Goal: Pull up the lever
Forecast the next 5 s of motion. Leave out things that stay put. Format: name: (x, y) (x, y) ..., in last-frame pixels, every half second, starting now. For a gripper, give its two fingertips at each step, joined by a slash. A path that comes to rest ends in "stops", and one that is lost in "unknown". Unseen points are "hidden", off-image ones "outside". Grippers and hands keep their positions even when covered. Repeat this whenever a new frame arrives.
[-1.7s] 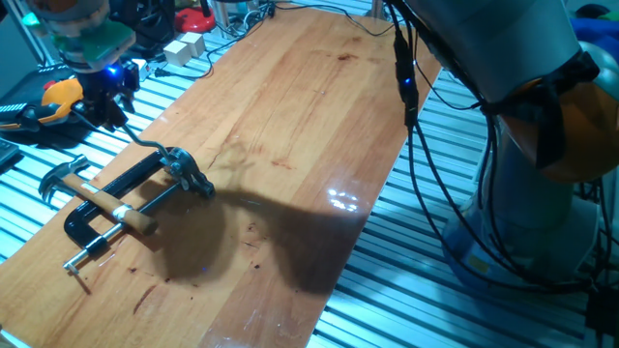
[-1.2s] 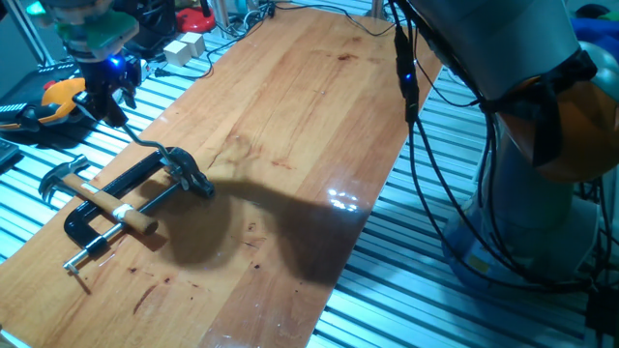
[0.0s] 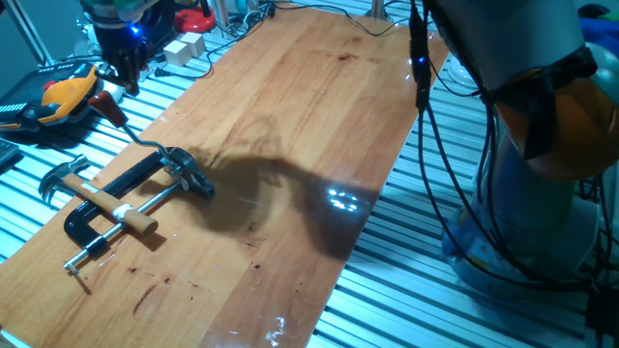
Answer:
gripper: (132, 91)/(132, 91) (124, 89)/(124, 89) (122, 87)/(122, 87) (118, 88)/(118, 88) (113, 91)/(113, 91) (111, 94)/(111, 94) (110, 96)/(110, 96) (110, 98)/(110, 98) (112, 98)/(112, 98) (114, 100)/(114, 100) (120, 100)/(120, 100)

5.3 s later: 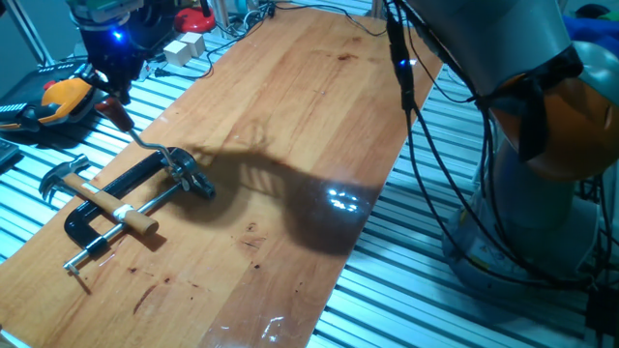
gripper: (123, 100)/(123, 100) (130, 102)/(130, 102) (122, 91)/(122, 91) (111, 99)/(111, 99) (110, 104)/(110, 104) (113, 108)/(113, 108) (120, 109)/(120, 109) (128, 106)/(128, 106) (127, 103)/(127, 103) stops

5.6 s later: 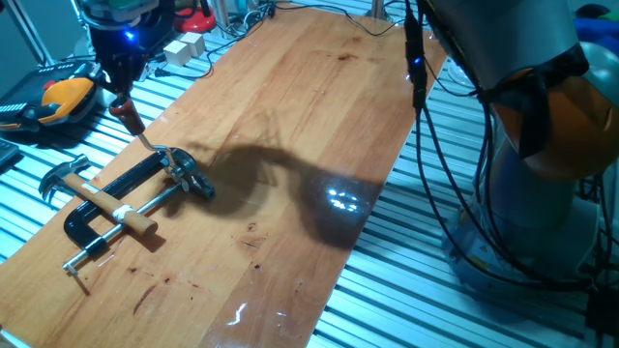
metal lever with wooden handle: (136, 130) (136, 130) (136, 130) (140, 132) (144, 134) (147, 136) (150, 139) stops
gripper: (123, 100)/(123, 100) (121, 102)/(121, 102) (104, 110)/(104, 110) (110, 110)/(110, 110) (119, 115)/(119, 115) (126, 117)/(126, 117) (131, 118)/(131, 118) stops

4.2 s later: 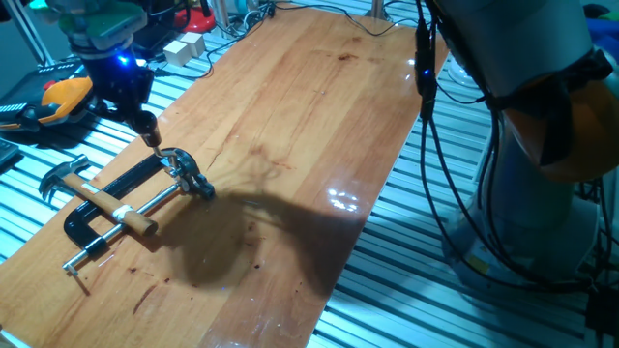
metal lever with wooden handle: (153, 141) (153, 141) (153, 141) (153, 141) (153, 141) (153, 141) (157, 143) (165, 149) (171, 154) (174, 156) (178, 158)
gripper: (135, 125)/(135, 125) (135, 124)/(135, 124) (135, 119)/(135, 119) (135, 118)/(135, 118) (135, 118)/(135, 118) (135, 118)/(135, 118) (142, 122)/(142, 122) (152, 132)/(152, 132) (157, 141)/(157, 141) (162, 144)/(162, 144) (163, 147)/(163, 147)

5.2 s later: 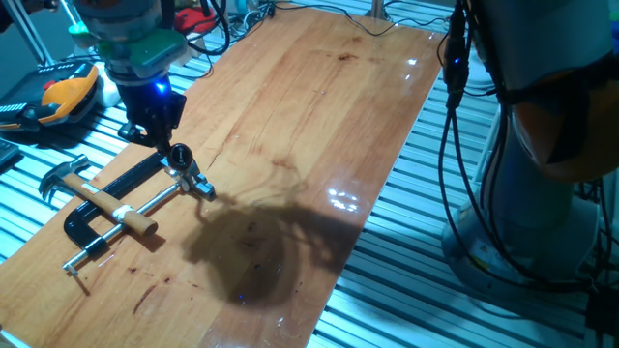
gripper: (164, 148)/(164, 148) (166, 152)/(166, 152) (162, 140)/(162, 140) (162, 126)/(162, 126) (159, 115)/(159, 115) (174, 109)/(174, 109) (189, 101)/(189, 101) stops

